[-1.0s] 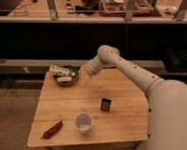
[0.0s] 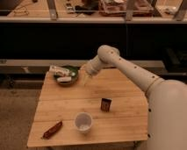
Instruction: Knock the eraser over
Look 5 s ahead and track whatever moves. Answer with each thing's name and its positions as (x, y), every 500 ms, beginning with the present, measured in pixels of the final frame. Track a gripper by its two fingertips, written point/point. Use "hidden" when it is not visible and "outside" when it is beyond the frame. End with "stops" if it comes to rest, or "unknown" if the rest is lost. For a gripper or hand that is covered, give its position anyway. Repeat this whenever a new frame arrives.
robot's right gripper: (81, 71)/(83, 87) (81, 71)/(83, 87) (81, 71)/(83, 87) (83, 73)/(84, 83) (96, 83)/(96, 84) (119, 89)/(118, 90) (121, 91)/(120, 92) (122, 102)/(122, 103) (113, 112)/(113, 113) (110, 114)/(110, 116) (108, 113)/(108, 114)

